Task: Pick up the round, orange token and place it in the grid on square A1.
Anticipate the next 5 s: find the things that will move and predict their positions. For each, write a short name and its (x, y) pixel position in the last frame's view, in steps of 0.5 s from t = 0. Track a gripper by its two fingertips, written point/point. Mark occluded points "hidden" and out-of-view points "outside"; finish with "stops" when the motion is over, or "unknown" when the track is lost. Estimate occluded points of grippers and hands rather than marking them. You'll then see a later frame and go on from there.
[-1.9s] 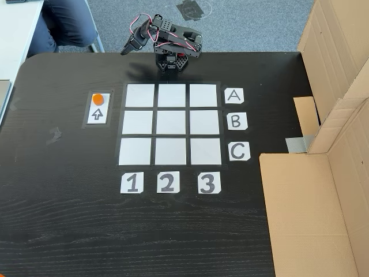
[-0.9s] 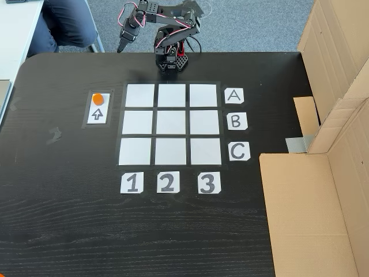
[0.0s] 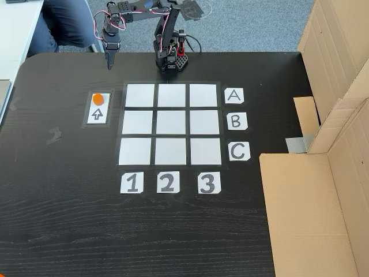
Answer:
round orange token: (98, 99) (98, 99) (98, 99) (98, 99) (98, 99) (98, 99) (98, 99) (98, 99) (97, 96) (95, 92) (94, 88)
gripper: (109, 64)/(107, 55) (112, 78)/(107, 69) (108, 86)/(104, 76) (103, 93)/(98, 82) (101, 96)/(96, 85) (99, 99)/(94, 88) (101, 100)/(97, 92) (99, 100)/(95, 92) (97, 100)/(94, 93) (97, 100)/(95, 94) (95, 91)/(92, 85)

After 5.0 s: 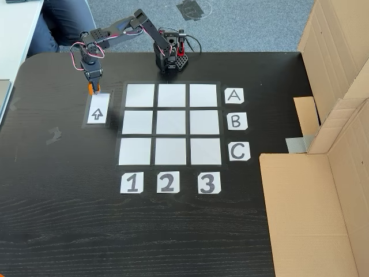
round orange token: (94, 88) (110, 78) (124, 71) (132, 78) (134, 84) (137, 90) stops
gripper: (95, 91)/(92, 85) (105, 71)/(102, 66) (127, 73)/(123, 67) (133, 80)/(129, 74) (136, 86)/(131, 81) (138, 92)/(133, 87) (140, 93)/(135, 88) (140, 94)/(132, 86) (135, 91)/(126, 83) (114, 76)/(108, 66) (106, 48)/(103, 37)

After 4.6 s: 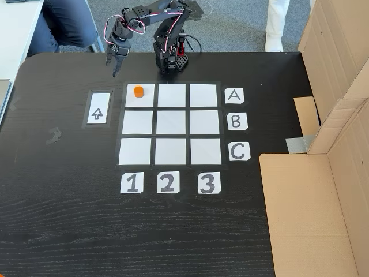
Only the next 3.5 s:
gripper: (110, 70)/(105, 60) (107, 43)/(105, 33) (116, 29)/(117, 23) (121, 34)/(121, 32) (123, 43)/(123, 43) (122, 45)/(122, 45) stops

